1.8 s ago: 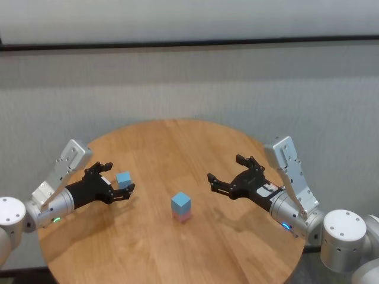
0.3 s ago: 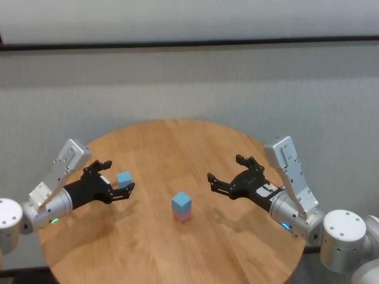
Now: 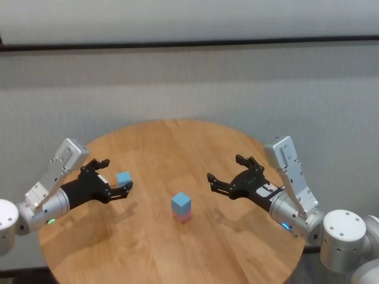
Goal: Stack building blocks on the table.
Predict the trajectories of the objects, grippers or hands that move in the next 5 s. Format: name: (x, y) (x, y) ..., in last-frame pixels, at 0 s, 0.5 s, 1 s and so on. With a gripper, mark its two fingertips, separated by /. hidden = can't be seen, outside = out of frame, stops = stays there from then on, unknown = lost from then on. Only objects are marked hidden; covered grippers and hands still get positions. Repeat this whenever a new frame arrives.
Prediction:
robot's left gripper: (109, 159)/(131, 180) (108, 164)/(131, 183) (107, 166)/(131, 183) (107, 168)/(131, 184) (107, 169)/(131, 184) (107, 168)/(131, 182) (109, 168)/(133, 182) (112, 169)/(137, 183) (112, 170)/(137, 183) (113, 170)/(136, 183) (116, 171)/(133, 181)

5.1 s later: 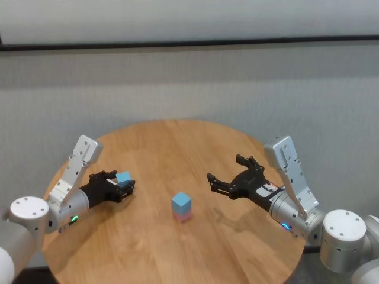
light blue cube: (124, 180) (124, 179) (124, 179) (122, 175) (120, 170) (119, 168) (124, 171) (131, 174) (147, 176) (162, 181) (173, 184)
robot's left gripper: (117, 171)/(133, 180) (118, 172)/(132, 180) (118, 172)/(131, 180) (118, 172)/(131, 180) (115, 166)/(129, 174) (112, 158)/(126, 167) (117, 159)/(131, 169) (129, 163)/(142, 175) (145, 164)/(158, 177) (160, 168)/(173, 182) (171, 171)/(183, 184)

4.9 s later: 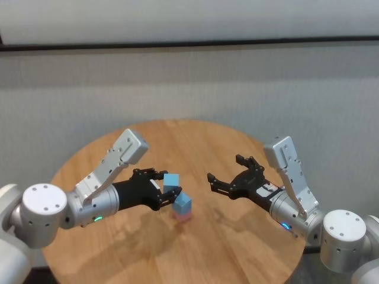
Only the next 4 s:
light blue cube: (171, 183) (179, 186) (179, 191) (181, 191) stops
robot's left gripper: (169, 170)/(181, 184) (176, 173)/(188, 187) (177, 177)/(189, 191) (179, 178)/(191, 192) (180, 178)/(192, 192) (180, 178)/(193, 192) (178, 172)/(196, 192) (168, 161)/(190, 184) (150, 152)/(174, 174)

